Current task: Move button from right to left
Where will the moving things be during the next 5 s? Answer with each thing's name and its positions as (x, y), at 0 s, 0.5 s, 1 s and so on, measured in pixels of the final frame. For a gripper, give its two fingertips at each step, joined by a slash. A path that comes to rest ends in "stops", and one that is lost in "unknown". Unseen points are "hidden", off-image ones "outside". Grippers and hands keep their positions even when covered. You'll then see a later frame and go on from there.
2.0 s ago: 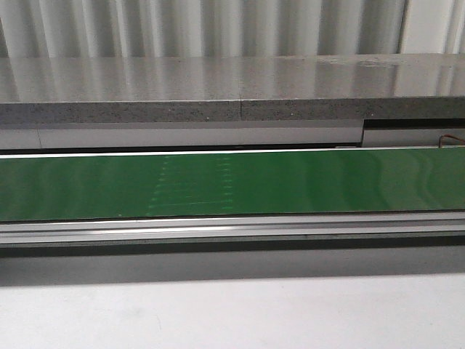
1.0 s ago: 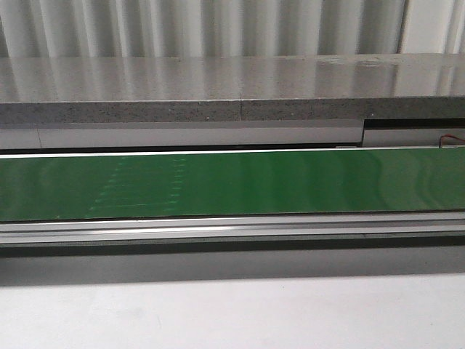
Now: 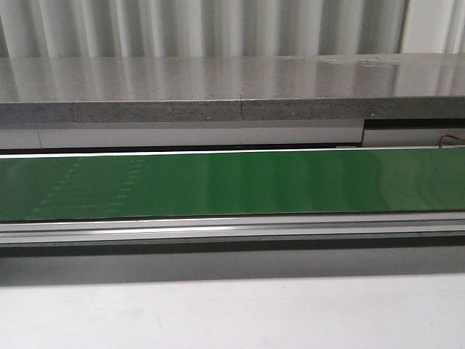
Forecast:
yellow push button with blue base: hidden hidden hidden hidden hidden hidden hidden hidden (464, 127) (464, 155) (445, 156)

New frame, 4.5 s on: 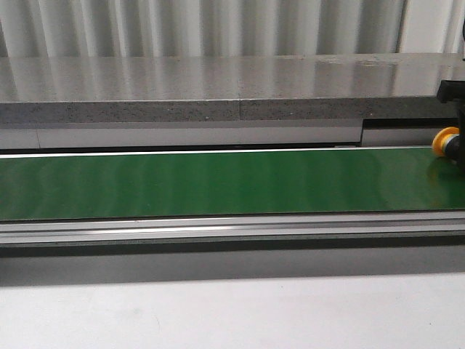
yellow push button with blue base: (464, 155) (445, 156) (425, 157) (399, 157) (373, 158) (348, 159) (324, 160) (300, 160) (276, 161) (252, 162) (228, 162)
robot's left gripper: outside outside outside outside outside outside outside outside outside outside (53, 139)/(103, 113)

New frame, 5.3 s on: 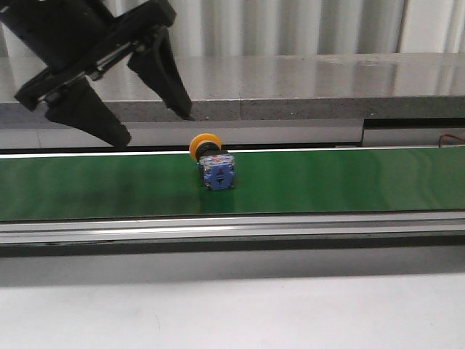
yellow push button with blue base: (213, 163) (190, 164) (170, 159) (161, 136) hidden hidden hidden hidden hidden hidden hidden
robot's left gripper: (133, 156)/(182, 132) (173, 177)/(222, 155) (173, 189)/(200, 179) (137, 143)/(164, 133) outside outside outside outside outside outside outside

